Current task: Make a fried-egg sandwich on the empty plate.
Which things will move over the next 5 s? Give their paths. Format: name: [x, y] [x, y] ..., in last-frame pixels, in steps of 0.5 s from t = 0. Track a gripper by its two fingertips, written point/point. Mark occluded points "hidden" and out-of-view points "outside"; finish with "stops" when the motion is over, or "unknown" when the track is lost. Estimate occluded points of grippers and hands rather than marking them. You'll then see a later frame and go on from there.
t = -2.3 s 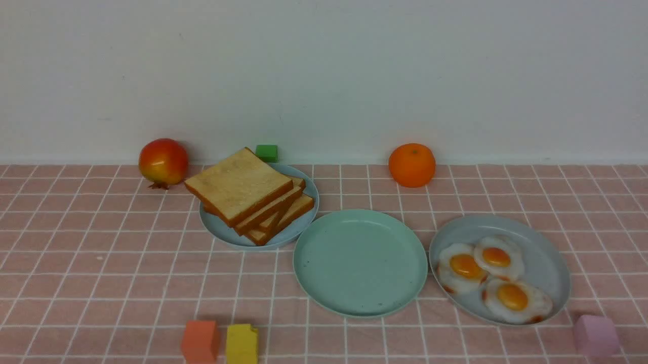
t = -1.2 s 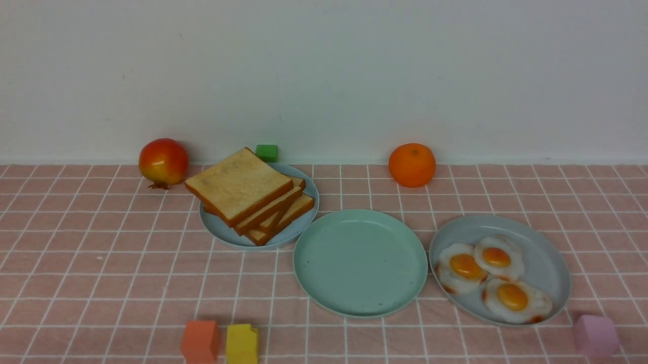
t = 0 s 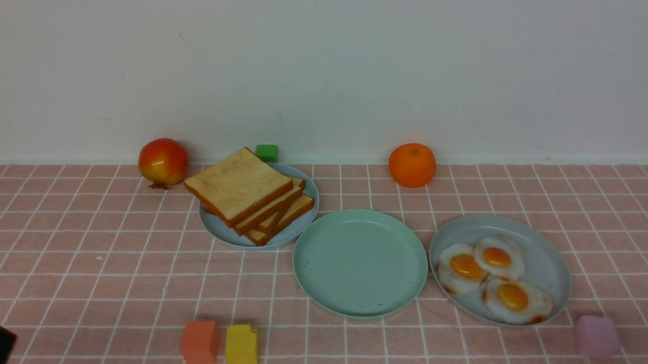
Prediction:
toast slice: [239, 186] [239, 186] [239, 186] [239, 186] [239, 186] [233, 181] [241, 193] [286, 203] [331, 212] [359, 244] [362, 260]
robot's left gripper: outside/[1, 343] outside [88, 161]/[109, 152] [158, 183]/[174, 175] [165, 187]/[186, 172] [191, 191]/[209, 173] [199, 183]/[203, 179] [198, 159]/[202, 155] [277, 170]/[282, 167] [328, 210]/[333, 209] [311, 207]/[342, 200]
robot's right gripper: outside outside outside [618, 324]/[640, 328] [581, 316]/[599, 316] [576, 308]/[594, 310] [576, 292]/[593, 295] [576, 292]/[593, 295] [586, 329]/[606, 332] [581, 350]/[603, 354] [601, 282]/[645, 288]

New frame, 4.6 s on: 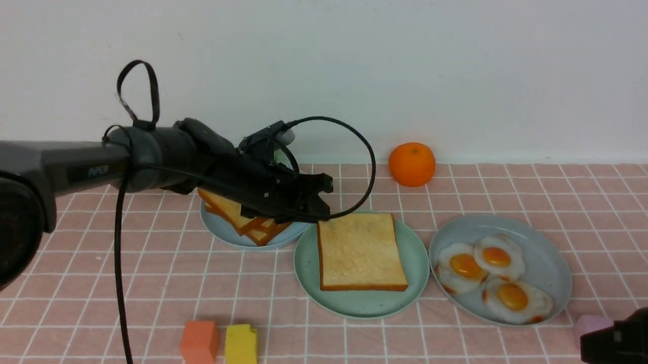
robot's left gripper: [327, 217]/[332, 215] [305, 199]/[342, 194] [261, 175]/[297, 175] [263, 183]/[297, 183] stops
robot's right gripper: [582, 351]/[603, 354] [585, 254]/[637, 260] [513, 247]/[561, 257] [486, 236]/[523, 255] [492, 251]/[533, 267] [491, 259]/[531, 274] [494, 262]/[530, 275] [496, 262]/[531, 274] [490, 260]/[540, 276] [509, 252]/[543, 267] [510, 259]/[540, 274]

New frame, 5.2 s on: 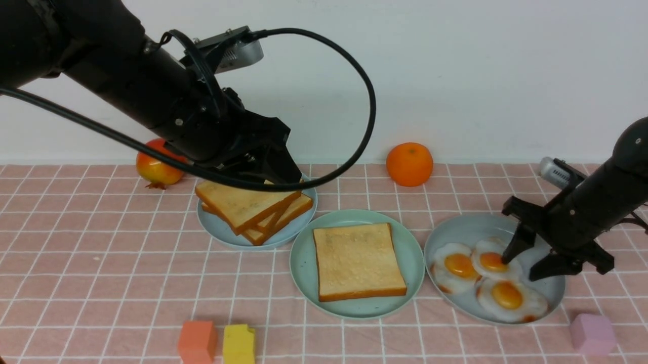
robot's left gripper: [265, 184]/[298, 183] [264, 184]/[297, 184] [264, 184]/[297, 184] [264, 185]/[297, 185] [266, 195]/[298, 195] stops
robot's right gripper: [501, 261]/[528, 277] [505, 266]/[515, 272] [520, 262]/[521, 263] [518, 255]/[521, 256] [474, 259]/[497, 246] [478, 279]/[492, 269] [476, 280]/[490, 270] [479, 271]/[479, 271] [508, 252]/[514, 252] [508, 235]/[525, 244] [507, 248]/[521, 255]

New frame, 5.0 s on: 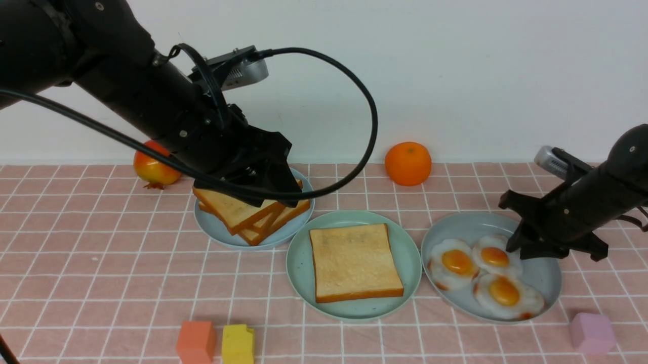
toast slice: [245, 193] [245, 193] [245, 193] [245, 193] [245, 193] [245, 193] [245, 193] [245, 193] [245, 193] [250, 173] [272, 151]
fried egg: [496, 258] [497, 253] [488, 244] [415, 230] [353, 246] [352, 253] stops
robot's left gripper: [265, 200]/[298, 200] [265, 200]/[298, 200] [265, 201]/[297, 201] [257, 195]/[290, 197] [255, 193]/[288, 194] [190, 170]/[225, 158] [180, 185]/[206, 167] [191, 184]/[213, 166] [196, 195]/[217, 178] [204, 187]/[208, 184] [222, 116]/[226, 112]
robot's right gripper: [507, 248]/[521, 255] [513, 252]/[517, 254] [522, 234]/[526, 236] [426, 213]/[430, 214] [373, 234]/[376, 235] [388, 201]/[418, 201] [434, 166]/[470, 169] [430, 173]/[465, 178] [427, 170]/[463, 175] [428, 167]/[460, 172] [467, 169]/[496, 172]

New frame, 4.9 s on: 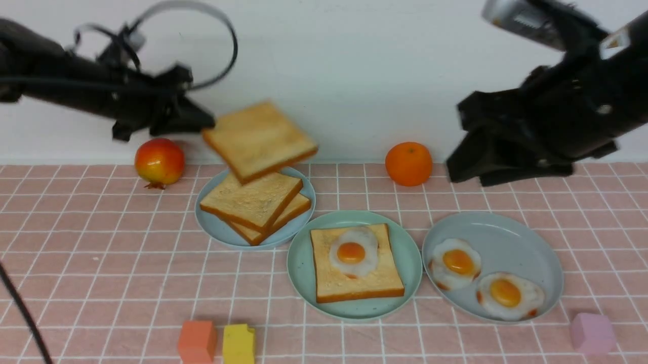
toast slice: [259, 141] [355, 216] [350, 238] [368, 241] [367, 248] [359, 251] [353, 254] stops
robot's left gripper: [211, 127]/[215, 123] [316, 182]/[321, 181] [316, 204]/[321, 204] [333, 207]/[337, 207] [332, 212]/[336, 212] [322, 214]/[329, 214] [287, 190]/[320, 192] [262, 102]/[291, 102] [88, 143]/[89, 143] outside outside
robot's right gripper: [450, 171]/[477, 174] [513, 174]/[545, 175] [514, 181]/[545, 181] [510, 184]/[539, 181] [511, 185]/[540, 182] [508, 186]/[537, 184] [511, 178]/[539, 176] [601, 229]/[603, 229] outside outside outside

